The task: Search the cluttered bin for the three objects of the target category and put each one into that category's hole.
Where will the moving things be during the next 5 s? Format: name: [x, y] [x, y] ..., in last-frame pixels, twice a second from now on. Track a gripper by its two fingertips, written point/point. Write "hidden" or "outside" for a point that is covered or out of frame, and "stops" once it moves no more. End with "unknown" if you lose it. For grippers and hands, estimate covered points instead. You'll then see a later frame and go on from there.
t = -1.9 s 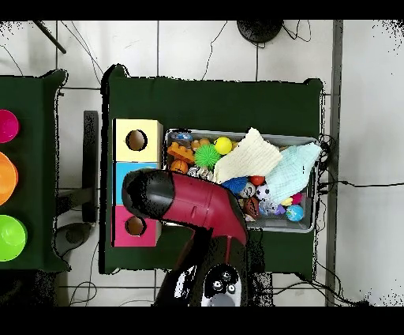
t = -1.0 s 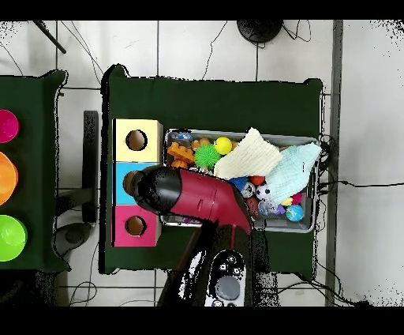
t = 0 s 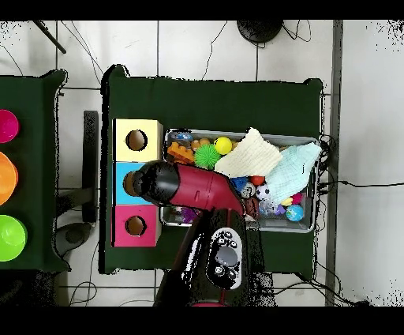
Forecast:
gripper: [169, 177]/[182, 178] [171, 169]/[184, 170] [171, 163]/[184, 165] [168, 150]/[181, 151] [167, 138]/[180, 139] [174, 132]/[187, 133] [182, 134]/[194, 135] [181, 134]/[193, 136] [180, 136]/[192, 137] stops

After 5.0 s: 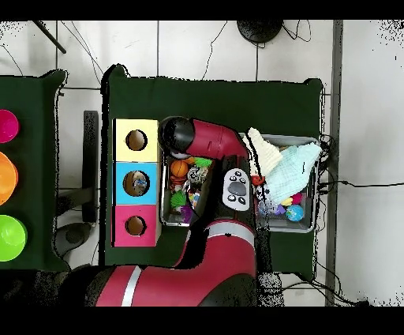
gripper: [179, 138]/[191, 139] [179, 138]/[191, 139] [180, 138]/[192, 139] [180, 137]/[192, 138] [181, 137]/[192, 138] [181, 137]/[192, 138] [181, 137]/[192, 138] [181, 137]/[192, 138] [188, 141]/[188, 141] [183, 136]/[183, 136] [183, 129]/[183, 129]

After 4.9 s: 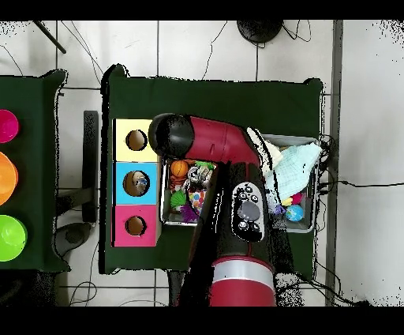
gripper: [183, 130]/[183, 130] [183, 130]/[183, 130] [183, 134]/[183, 134] [187, 139]/[187, 139] [190, 142]/[202, 143] [191, 140]/[203, 141] [188, 136]/[200, 137] [183, 134]/[195, 134] [175, 141]/[187, 138] [175, 140]/[186, 136] [181, 138]/[192, 134]

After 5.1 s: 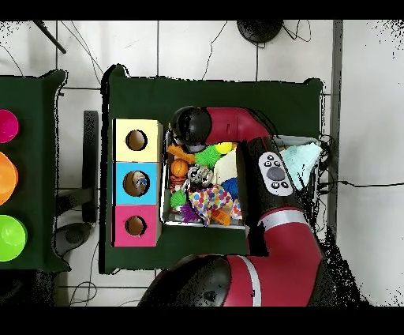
gripper: [181, 138]/[192, 134] [182, 138]/[193, 134] [179, 139]/[190, 135] [177, 144]/[188, 140] [180, 142]/[185, 140] [180, 143]/[185, 141] [177, 138]/[183, 136] [166, 125]/[172, 122] [155, 130]/[162, 126] [153, 154]/[160, 151] [149, 165]/[155, 162]

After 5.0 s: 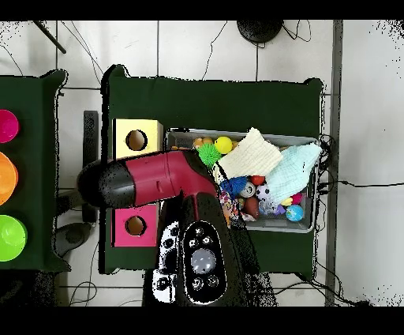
gripper: [148, 166]/[154, 163] [138, 173]/[144, 171] [137, 170]/[144, 168] [136, 169]/[143, 167] [136, 172]/[143, 170] [133, 183]/[139, 181] [130, 186]/[137, 184] [129, 186]/[136, 184] [129, 186]/[134, 185] [129, 185]/[129, 185] [130, 183]/[130, 183]

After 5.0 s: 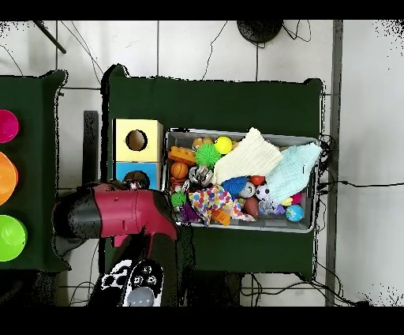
gripper: [130, 183]/[130, 183] [145, 180]/[145, 180] [156, 183]/[156, 183] [156, 194]/[156, 194] [153, 203]/[153, 203] [147, 210]/[147, 210] [141, 212]/[141, 212] [142, 221]/[142, 221] [141, 223]/[141, 223] [132, 228]/[132, 228] [132, 227]/[132, 227]

